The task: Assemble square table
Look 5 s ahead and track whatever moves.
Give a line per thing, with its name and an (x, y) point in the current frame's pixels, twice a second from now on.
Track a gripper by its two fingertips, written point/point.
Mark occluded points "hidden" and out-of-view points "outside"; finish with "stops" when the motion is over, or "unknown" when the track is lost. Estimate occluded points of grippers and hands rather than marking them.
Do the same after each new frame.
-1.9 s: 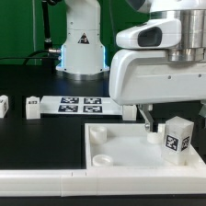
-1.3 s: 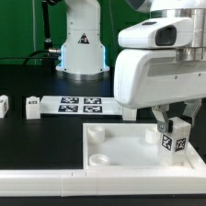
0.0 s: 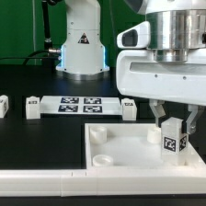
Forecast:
gripper: (169, 128)/(186, 132) (161, 128)/(195, 133) (156, 131)/(201, 131) (158, 136)/(194, 130) (168, 134)/(184, 131) (169, 133)/(189, 133) (170, 131)/(188, 135) (174, 129)/(188, 135) (161, 129)/(198, 137) (163, 131)/outside (159, 135)/(199, 131)

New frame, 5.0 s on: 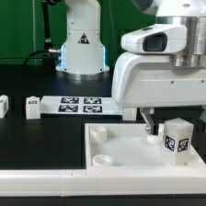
white square tabletop: (136, 150) (135, 149) (135, 149) (133, 148) (121, 144) (122, 145) stops
white table leg: (177, 143) (175, 142) (175, 143) (172, 142) (157, 140) stops
gripper: (159, 135)/(199, 131) (164, 135)/(190, 131) (169, 134)/(188, 133) (167, 132)/(187, 135) (152, 130)/(169, 135) (146, 107)/(187, 114) (144, 98)/(186, 104) (149, 107)/(187, 110) (149, 107)/(187, 110) (134, 99)/(168, 100) (132, 102)/(164, 103)

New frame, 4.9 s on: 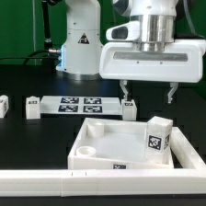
white table leg: (129, 109) (129, 109) (129, 109) (129, 109) (129, 109) (129, 109) (129, 109) (128, 109) (127, 109) (126, 105) (120, 83)
gripper: (134, 101)/(166, 102) (123, 102)/(154, 103) (108, 100)/(138, 100) (110, 102)/(140, 101) (113, 106)/(143, 105) (116, 108)/(146, 108) (117, 108)/(146, 108) (116, 113)/(144, 113) (123, 113)/(135, 113) (122, 110)/(134, 111) (112, 75)/(126, 74)

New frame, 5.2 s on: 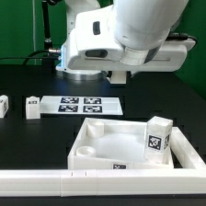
white table leg: (117, 75) (116, 66) (112, 67) (103, 84) (91, 95) (82, 105) (78, 116) (83, 123) (89, 126) (90, 127) (91, 130)
gripper: (111, 76)/(126, 76) (106, 65)/(121, 64) (106, 60)/(122, 59) (99, 76)/(116, 76) (80, 82)/(98, 82) (73, 89)/(92, 89) (70, 103)/(91, 104) (74, 109)/(95, 110) (81, 111)/(101, 112) (84, 111)/(103, 112) (84, 116)/(103, 117)

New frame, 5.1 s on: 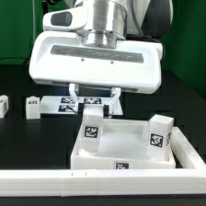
gripper: (84, 116)/(103, 118) (73, 115)/(113, 119) (68, 104)/(112, 107) (70, 101)/(114, 103) (72, 111)/(115, 110) (72, 122)/(113, 120) (83, 121)/(102, 121) (84, 121)/(102, 122) (88, 121)/(102, 126) (90, 121)/(101, 128) (83, 120)/(116, 130)

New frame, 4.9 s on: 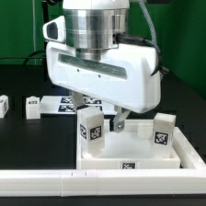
white table leg: (163, 136) (163, 136) (163, 136) (162, 137) (161, 137) (162, 136) (164, 134) (164, 129) stops
white table leg: (91, 133) (91, 133) (91, 133) (91, 133) (90, 133) (90, 133) (92, 133) (97, 135) stops
gripper: (84, 119)/(115, 130) (73, 121)/(114, 124) (70, 124)/(113, 120) (79, 125)/(103, 122) (81, 124)/(100, 123) (80, 123)/(97, 125) (85, 123)/(96, 127) (93, 122)/(100, 129) (90, 120)/(112, 130) (80, 123)/(116, 128) (76, 125)/(119, 125)

